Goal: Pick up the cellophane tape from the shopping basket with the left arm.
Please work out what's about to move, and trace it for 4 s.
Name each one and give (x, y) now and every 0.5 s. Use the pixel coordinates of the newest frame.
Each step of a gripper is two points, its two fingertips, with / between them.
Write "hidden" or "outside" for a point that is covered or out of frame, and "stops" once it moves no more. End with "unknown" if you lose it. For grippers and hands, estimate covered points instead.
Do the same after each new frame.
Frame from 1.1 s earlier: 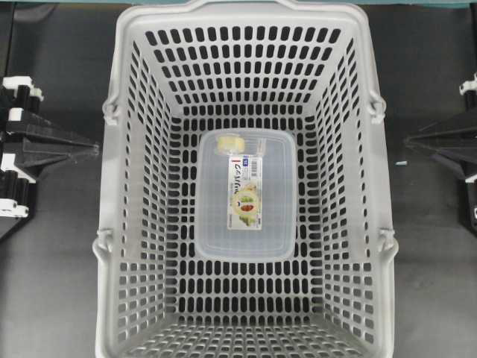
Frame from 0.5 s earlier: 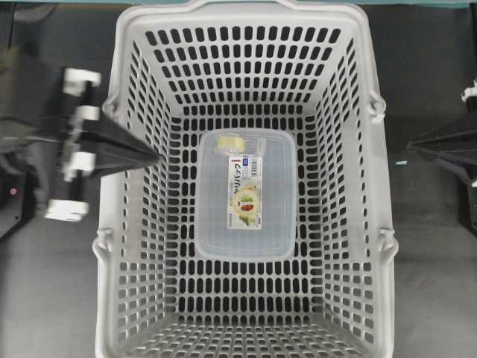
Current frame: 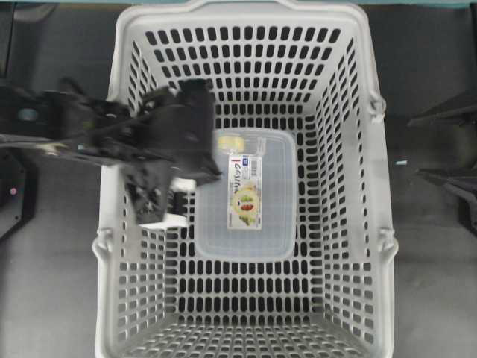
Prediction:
yellowish cellophane tape roll: (245, 202) (245, 202) (245, 202) (245, 202) (247, 202) (249, 202) (252, 200) (255, 193) (254, 193)
robot's left gripper: (220, 169)/(219, 185) (246, 171)/(242, 227) (250, 184)/(245, 236) (254, 186)/(248, 238) (245, 187)/(239, 239) (236, 197)/(232, 228) (257, 175)/(253, 213) (255, 171)/(252, 210) (254, 171)/(251, 211)

